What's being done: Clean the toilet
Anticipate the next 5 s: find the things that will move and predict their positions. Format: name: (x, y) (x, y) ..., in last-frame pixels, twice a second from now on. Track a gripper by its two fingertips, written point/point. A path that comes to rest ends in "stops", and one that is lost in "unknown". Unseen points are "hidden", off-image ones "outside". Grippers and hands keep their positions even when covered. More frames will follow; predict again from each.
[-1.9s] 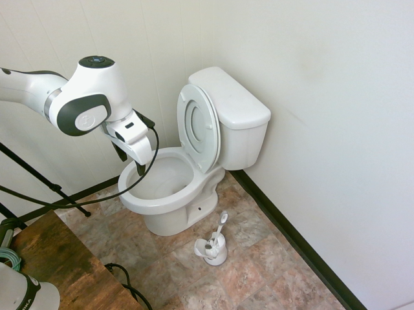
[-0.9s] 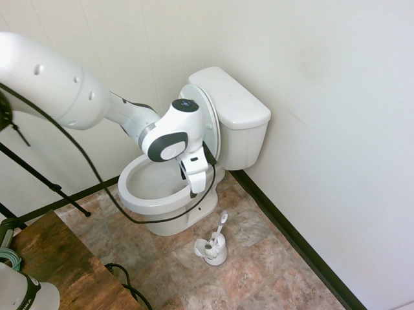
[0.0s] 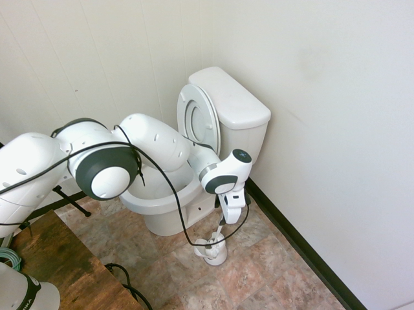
white toilet brush: (217, 234) (217, 234) (217, 234) (217, 234) (217, 233) (216, 230) (213, 225) (206, 212) (186, 194) (158, 168) (148, 154)
robot gripper: (222, 225)/(217, 207) (225, 229)/(219, 211) (224, 230)/(219, 213) (224, 227)/(220, 216) (223, 223)/(221, 218) (221, 219)/(219, 214) (217, 211)/(215, 207) (207, 198)/(204, 194) (182, 177)/(179, 173) (147, 150)/(143, 146) (137, 137)/(134, 133)

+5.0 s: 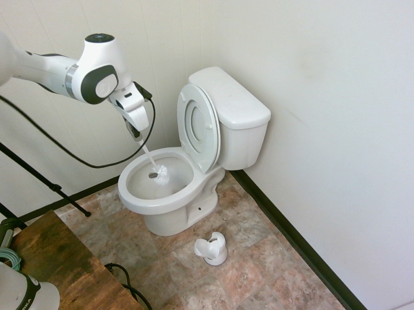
white toilet brush: (148, 154) (159, 157) (167, 157) (161, 159) (151, 171) (157, 179) (168, 176) (173, 165) (163, 158) (153, 152) (164, 165)
robot gripper: (137, 137)/(134, 133) (148, 141)/(145, 137) (155, 143)/(153, 139) (148, 145)/(145, 141) (135, 159)/(132, 156) (140, 174)/(137, 169) (157, 169)/(154, 165) (163, 153)/(160, 149) (153, 145)/(150, 141) (141, 136)/(138, 132) (153, 148)/(150, 144)

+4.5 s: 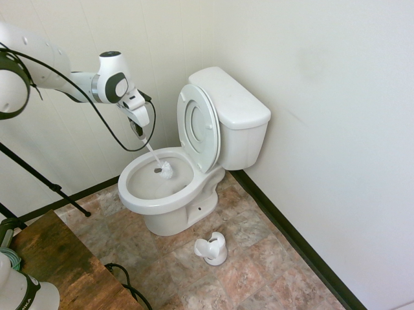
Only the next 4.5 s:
white toilet brush: (152, 151) (165, 166) (178, 180) (190, 199) (199, 216) (205, 228) (209, 231) (212, 233) (213, 234) (215, 235)
robot gripper: (140, 135)/(137, 131) (154, 149)/(151, 145) (168, 163)/(165, 159) (182, 183)/(180, 178) (197, 202)/(194, 198) (208, 217)/(206, 212) (211, 220)/(209, 215) (214, 222)/(213, 217) (217, 222)/(216, 217) (220, 223)/(218, 218)

